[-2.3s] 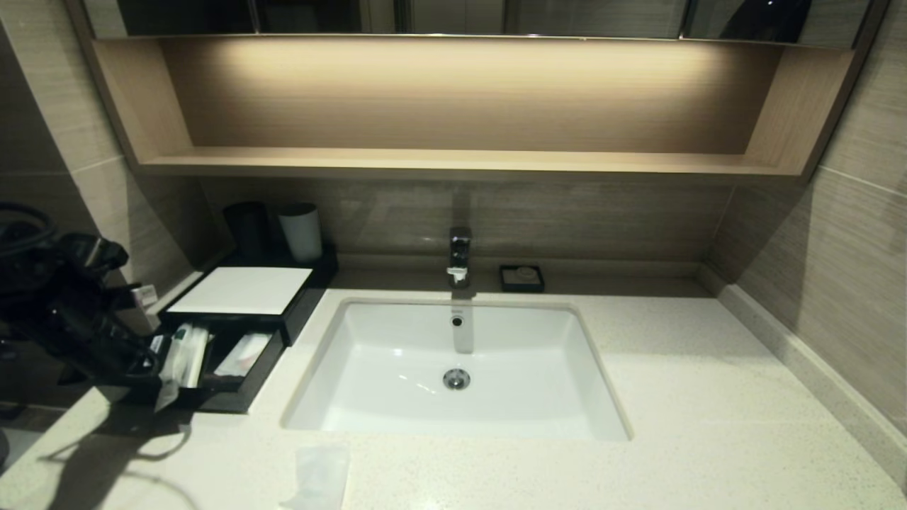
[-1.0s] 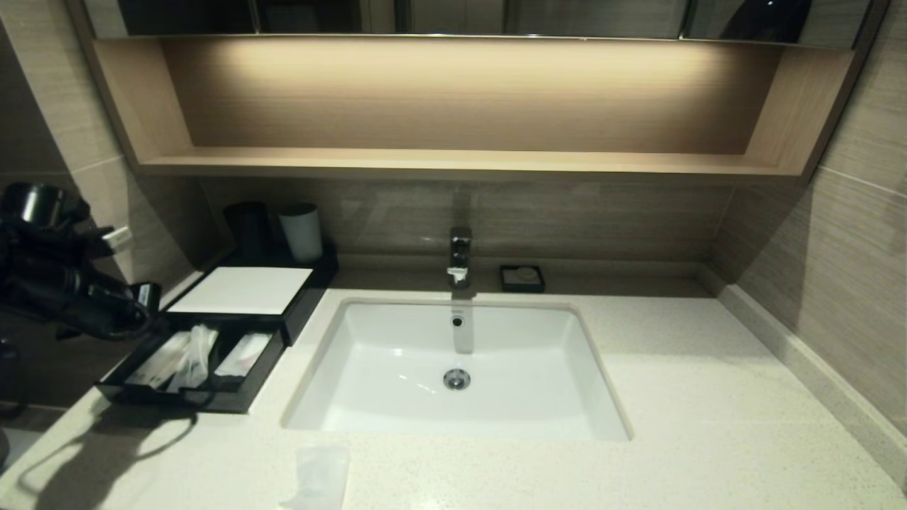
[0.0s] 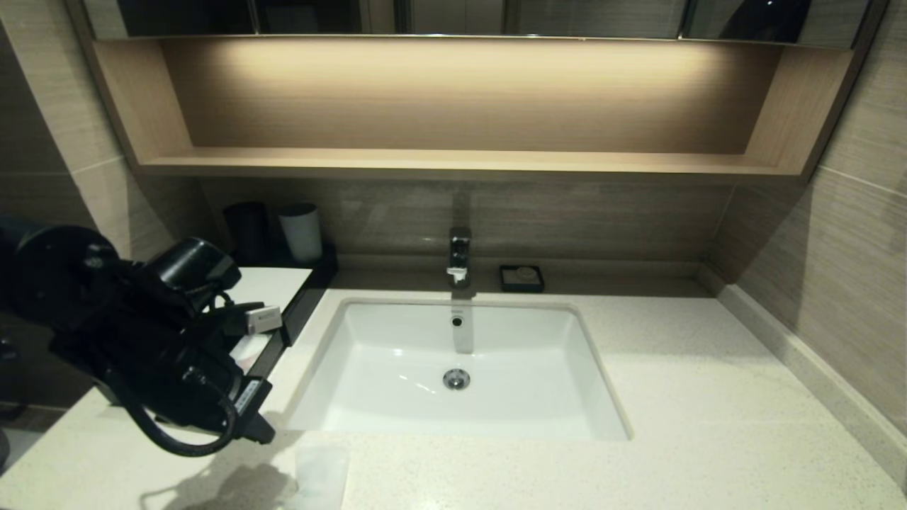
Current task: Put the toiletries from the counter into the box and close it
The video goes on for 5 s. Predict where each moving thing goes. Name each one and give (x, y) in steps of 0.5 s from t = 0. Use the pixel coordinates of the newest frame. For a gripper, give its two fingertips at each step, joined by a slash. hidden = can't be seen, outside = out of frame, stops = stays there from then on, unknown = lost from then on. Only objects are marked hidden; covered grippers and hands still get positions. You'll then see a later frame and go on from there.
small translucent toiletry packet: (319, 480) (319, 480) (319, 480) (319, 479) (319, 479) (319, 479) (316, 473) (290, 415) (226, 373) (166, 345) (150, 358)
robot's left gripper: (264, 442)/(265, 443) (257, 462)/(296, 473) (258, 461)/(316, 485) (250, 458)/(315, 488) (268, 448)/(332, 478) (273, 462)/(326, 494) (293, 481)/(298, 485) (286, 439)/(288, 440) (185, 366)/(187, 366) (153, 350)/(155, 349) (135, 364)/(137, 363)

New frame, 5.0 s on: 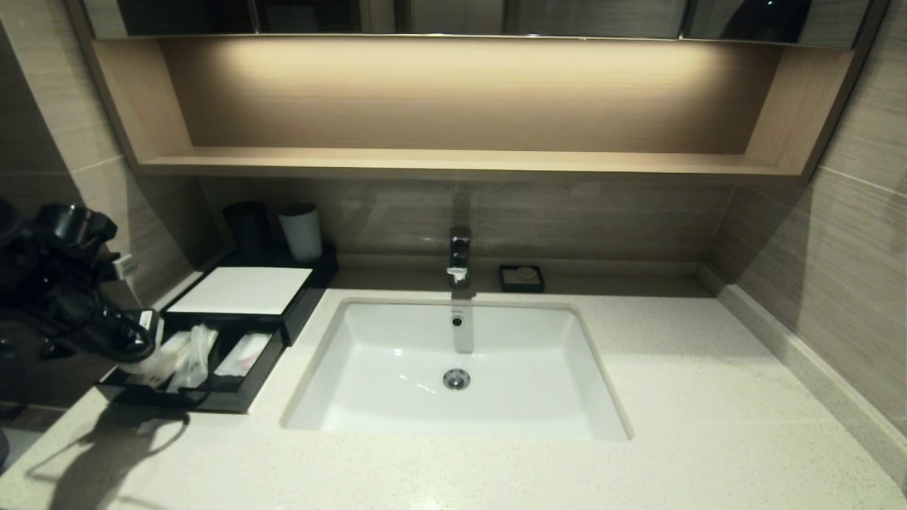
small translucent toiletry packet: (150, 358) (153, 364) (155, 369) (149, 373) (172, 371) (168, 370) (166, 368) (166, 368) (167, 370) stops
robot's left gripper: (135, 364)/(137, 363) (137, 381)/(139, 381) (120, 387)/(160, 384) (114, 377)/(180, 372) (175, 359)/(238, 357) (133, 352)/(209, 351) (152, 350)/(197, 349) (162, 352)/(164, 352) (177, 374)/(179, 374) (208, 377)/(210, 377) (196, 366)/(198, 366)

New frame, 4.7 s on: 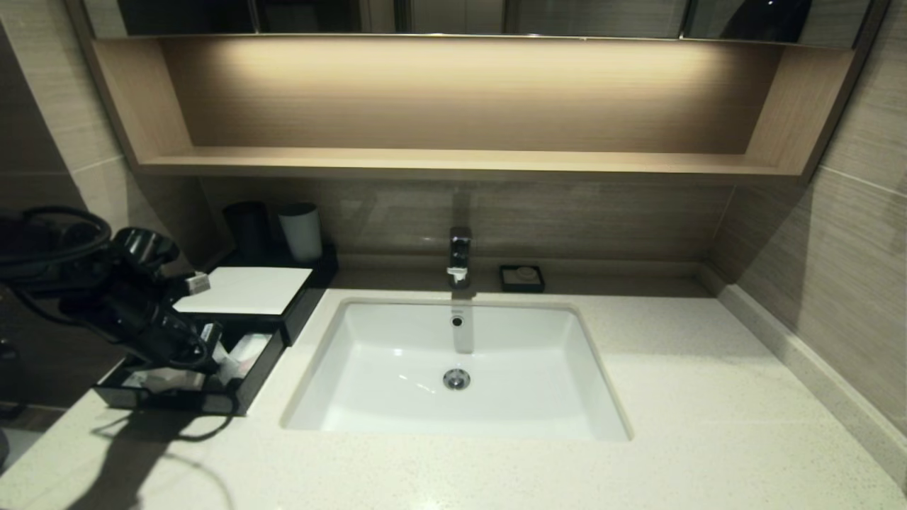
small translucent toiletry packet: (170, 374) (172, 372) (174, 370) (176, 368) (179, 366) (192, 350) (203, 336) stops
long white toiletry packet: (207, 360) (207, 359) (207, 359) (207, 358) (208, 356) (219, 342) (230, 329) stops
black box drawer: (193, 368) (193, 368) (193, 368) (193, 368) (195, 366) (208, 349) (222, 332) stops
robot's left gripper: (211, 376)/(213, 376) (176, 358)/(178, 358) (115, 411)/(118, 411) (131, 428)/(133, 428) (150, 418)/(151, 418) (169, 383)/(171, 383) (186, 353)/(188, 353) (201, 345)/(203, 345) (191, 344)/(193, 344) (183, 357)/(184, 356) (178, 374)/(179, 373)

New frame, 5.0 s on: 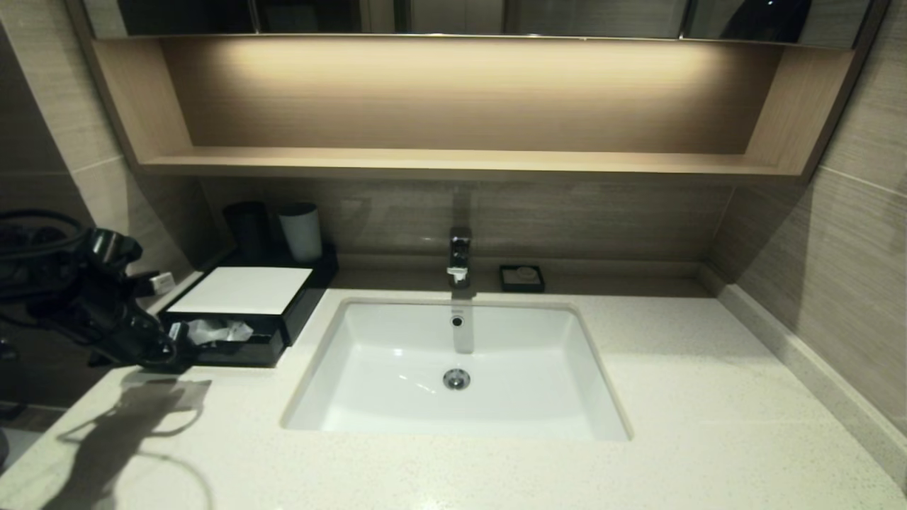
black box drawer: (225, 329) (225, 329) (234, 318) (240, 311) stops
robot's left gripper: (178, 374)/(179, 373) (172, 367)/(174, 367) (185, 346)/(186, 345) (194, 337)/(195, 336) (184, 328)/(186, 328) (113, 372)/(116, 372) outside outside outside outside outside

